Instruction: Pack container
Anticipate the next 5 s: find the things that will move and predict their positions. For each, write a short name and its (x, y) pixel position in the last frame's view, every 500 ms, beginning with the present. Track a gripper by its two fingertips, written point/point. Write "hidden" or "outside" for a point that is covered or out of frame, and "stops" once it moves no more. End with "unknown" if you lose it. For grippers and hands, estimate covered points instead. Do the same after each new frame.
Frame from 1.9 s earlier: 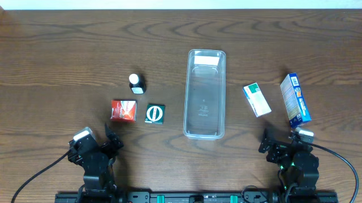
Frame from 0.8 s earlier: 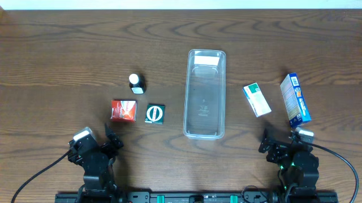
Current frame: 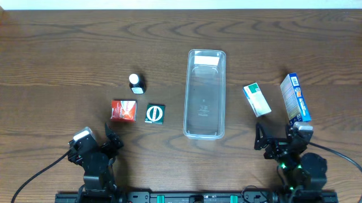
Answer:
blue and white box: (296, 100) (296, 100) (296, 100) (296, 100) (296, 101) (290, 100) (260, 89) (230, 77) (204, 69) (198, 78) (197, 84)
robot's right gripper: (258, 122)/(284, 124) (278, 88)/(313, 92) (287, 88)/(317, 94) (287, 92)/(306, 96) (293, 93)/(300, 95) (304, 82)/(304, 82) (256, 49)/(256, 49) (215, 62)/(215, 62) (211, 68)/(211, 68) (204, 74)/(204, 74) (201, 67)/(210, 70)

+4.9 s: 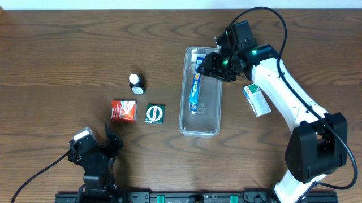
blue and white box: (197, 84) (196, 85) (199, 87) (205, 89) (208, 89) (208, 90) (208, 91) (208, 91) (209, 85) (209, 81) (209, 81)
clear plastic container: (201, 92) (201, 92) (201, 92) (202, 92) (204, 92) (206, 92) (208, 92) (208, 92) (209, 91) stops
robot's right gripper: (199, 69)/(209, 73) (198, 69)/(198, 69) (194, 77)/(194, 77) (206, 84)/(206, 84) (216, 83)/(216, 83) (213, 89)/(213, 89) (204, 103)/(204, 103) (200, 117)/(200, 117) (203, 108)/(203, 108) (208, 97)/(208, 97) (220, 86)/(247, 80)

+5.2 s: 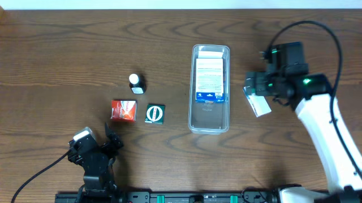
white and green box: (257, 100) (258, 100) (260, 99) (256, 93) (245, 77) (234, 76) (224, 79) (217, 81) stops
robot's left gripper: (79, 139)/(106, 125) (79, 139)/(106, 125) (79, 139)/(106, 125) (79, 139)/(106, 125) (79, 139)/(106, 125) (79, 139)/(106, 125) (79, 139)/(106, 125) (79, 139)/(106, 125) (79, 139)/(106, 125) (79, 138)/(105, 124) (86, 132)/(113, 121)
robot's right gripper: (249, 82)/(277, 84) (247, 101)/(268, 98) (251, 100)/(266, 99) (257, 102)/(265, 102) (246, 78)/(256, 77) (203, 75)/(211, 76) (206, 71)/(223, 74) (210, 73)/(211, 73) (201, 74)/(208, 74) (273, 53)/(301, 68) (283, 66)/(310, 83)

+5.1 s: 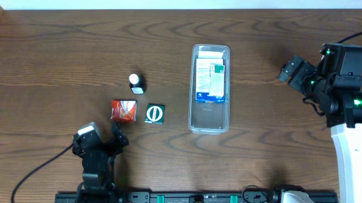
robot's left gripper: (87, 132)/(114, 121) (85, 84)/(117, 75) (105, 77)/(133, 70) (116, 73)/(138, 69) (130, 76)/(145, 74) (133, 77)/(140, 77) (132, 79)/(138, 79) (151, 80)/(158, 82) (191, 93)/(197, 96) (209, 102)/(214, 104) (213, 97)/(218, 99)

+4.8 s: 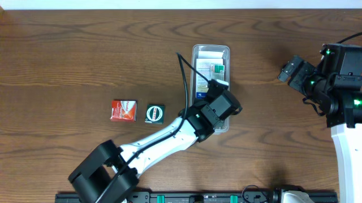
red and white box: (124, 111) (124, 111) (124, 111) hidden (124, 111) (124, 111) (124, 111) (122, 116) (133, 101) hidden hidden
robot's left gripper: (210, 101)/(216, 102) (214, 94)/(221, 96) (208, 89)/(227, 95) (152, 93)/(180, 95) (104, 109)/(132, 102) (111, 115)/(137, 111) (110, 112)/(136, 109) (112, 117)/(133, 115) (128, 99)/(150, 99) (193, 108)/(215, 114) (198, 110)/(219, 114)

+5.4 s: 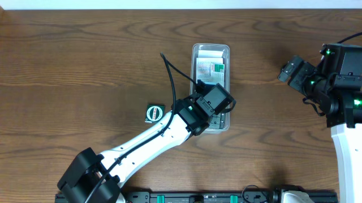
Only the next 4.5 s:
robot's left gripper: (196, 112)/(219, 115) (195, 112)/(221, 114) (144, 95)/(175, 95) (130, 107)/(157, 107) (139, 112)/(164, 115) (142, 110)/(166, 113) (142, 111)/(166, 114) (145, 115)/(161, 117) (145, 99)/(163, 101) (193, 106)/(214, 111)

